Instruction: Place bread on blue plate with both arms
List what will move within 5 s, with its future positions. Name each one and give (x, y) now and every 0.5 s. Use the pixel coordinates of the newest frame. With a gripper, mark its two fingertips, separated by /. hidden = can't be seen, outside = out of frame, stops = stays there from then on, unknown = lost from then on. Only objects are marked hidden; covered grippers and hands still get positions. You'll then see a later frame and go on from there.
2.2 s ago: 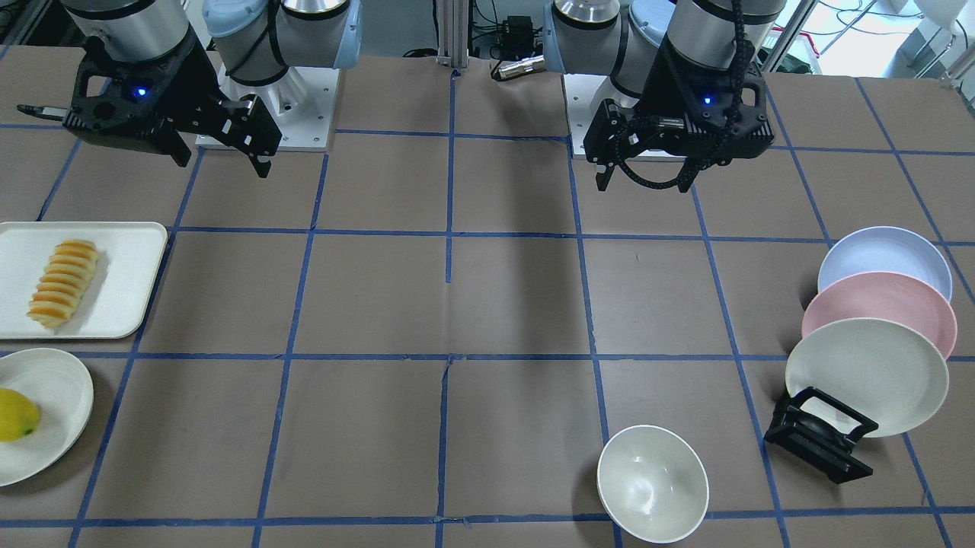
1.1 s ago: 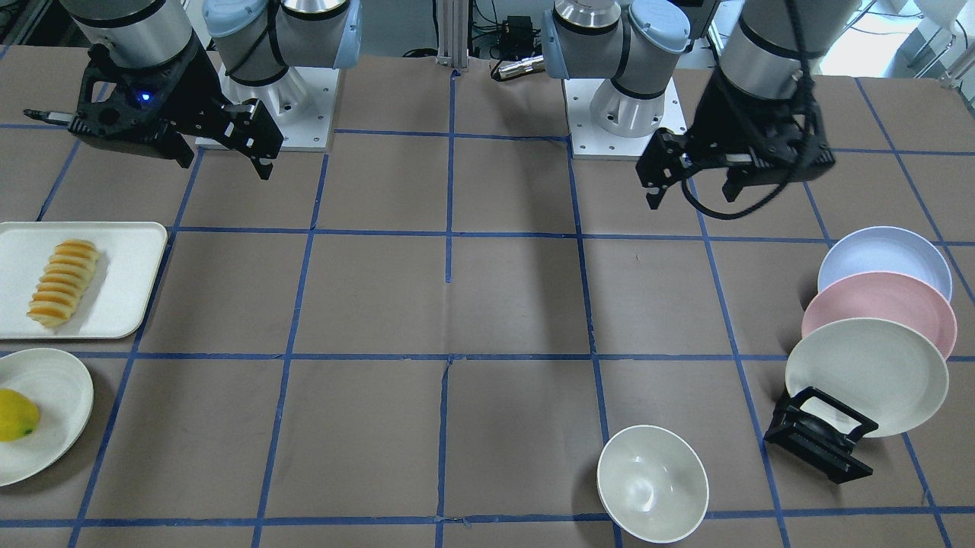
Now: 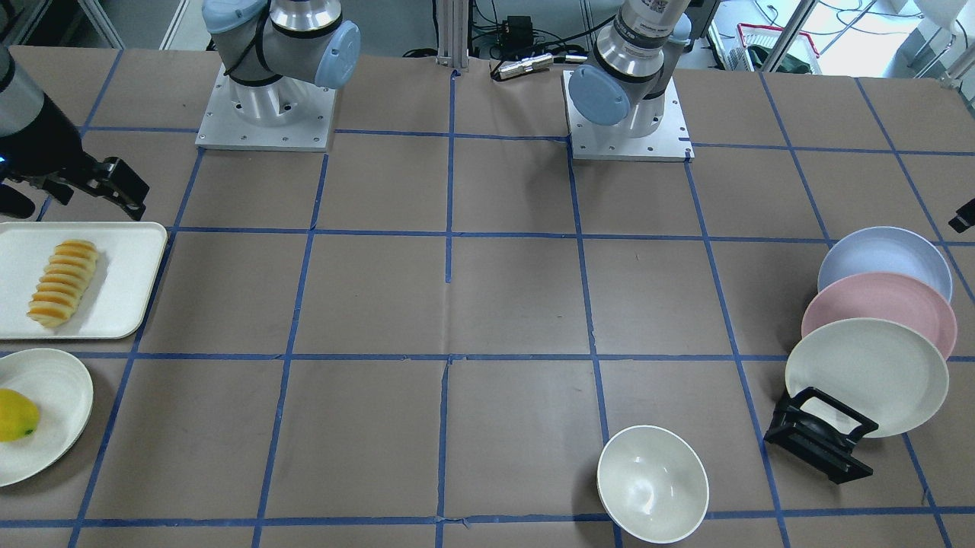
ridged yellow bread loaf: (64, 283) (64, 283) (64, 283) (64, 283) (64, 283) (64, 283) (64, 280) (50, 277) (33, 274) stops
robot's left gripper: outside/(955, 229) (962, 208)/(927, 233) (945, 221)/(912, 246) (940, 228)/(908, 252) (923, 243)/(915, 249) (938, 245)/(938, 245) (938, 236)/(938, 236) (933, 239)/(933, 239) (945, 230)/(930, 240) (947, 218)/(931, 228) (949, 228)/(933, 238)
robot's right gripper: (138, 215)/(71, 200) (84, 241)/(19, 232) (56, 267)/outside (59, 281)/outside (79, 285)/(23, 282) (91, 288)/(38, 286) (83, 288)/(52, 286) (45, 280)/(32, 279) (27, 279)/(17, 278) (32, 281)/(22, 281) (39, 279)/(29, 279)

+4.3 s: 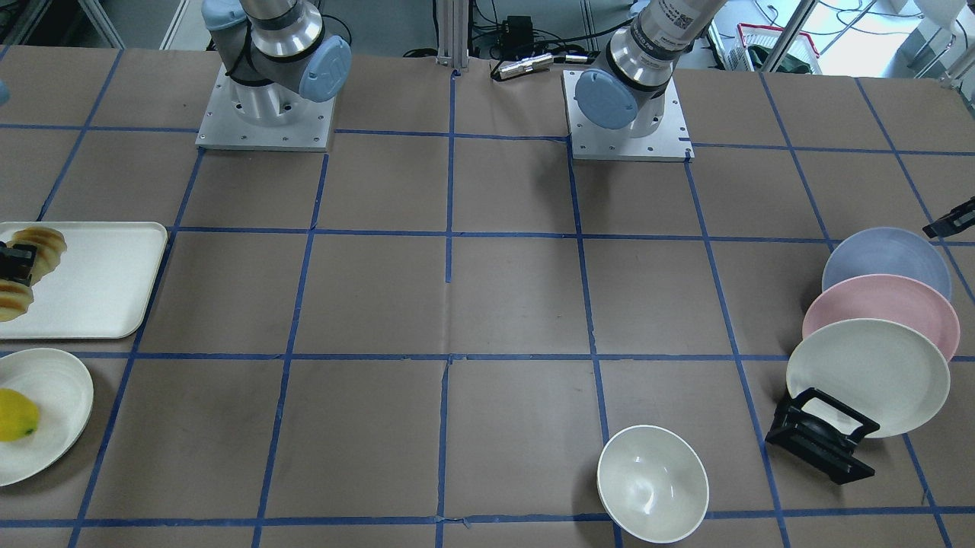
ridged yellow bread loaf: (23, 272) (28, 273) (34, 274) (39, 275) (41, 274) (42, 273) (54, 275) (84, 277) (119, 269) (137, 270) (196, 270)
blue plate: (887, 272) (886, 273) (886, 273) (885, 274) (889, 264) (892, 254) (890, 234) (847, 215) (731, 231) (592, 268) (509, 300)
robot's left gripper: (944, 224)/(928, 234) (951, 219)/(935, 229) (945, 239)/(929, 248) (929, 251)/(915, 259) (925, 255)/(925, 255) (946, 248)/(946, 248) (941, 205)/(941, 205) (893, 181)/(893, 181) (785, 213)/(785, 213) (646, 259)/(646, 259) (542, 304)/(542, 304)
robot's right gripper: (26, 279)/(17, 279) (36, 279)/(26, 279) (42, 280)/(32, 279) (46, 282)/(36, 281) (46, 282)/(36, 282) (45, 278)/(35, 278) (64, 283)/(55, 283) (110, 288)/(100, 288) (123, 275)/(113, 275) (142, 277)/(132, 277) (213, 277)/(204, 278)

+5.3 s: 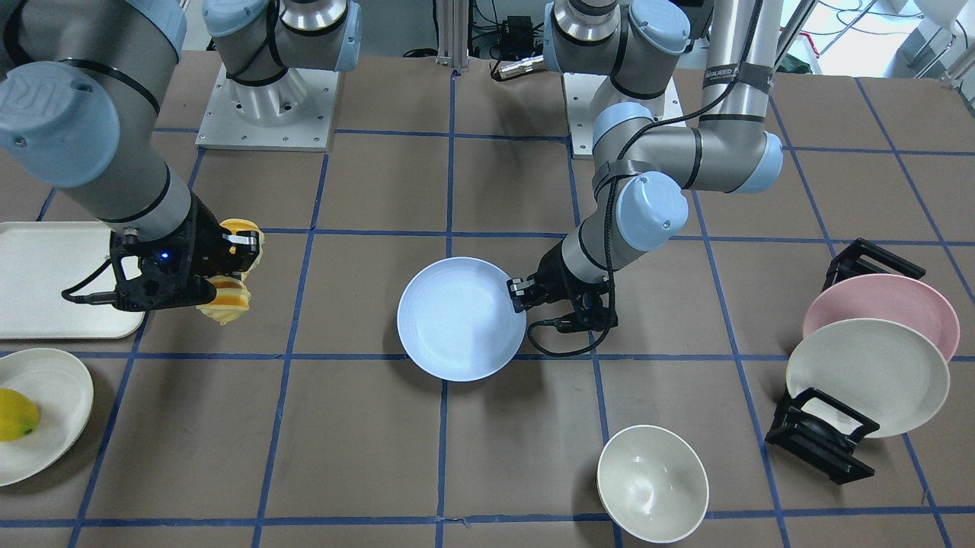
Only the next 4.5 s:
ridged yellow bread loaf: (230, 271) (274, 279) (332, 293) (389, 309) (415, 315) (441, 321) stops
robot's left gripper: (518, 307)/(518, 307) (502, 314)/(502, 314) (537, 321)/(510, 323) (626, 295)/(567, 296) (677, 229)/(606, 225) (696, 211)/(623, 206) stops
robot's right gripper: (238, 276)/(228, 278) (271, 281)/(262, 282) (325, 299)/(316, 299) (389, 313)/(381, 313) (433, 325)/(425, 325) (449, 324)/(442, 324) (471, 319)/(434, 322) (460, 320)/(405, 323) (360, 309)/(297, 301) (290, 242)/(221, 233)

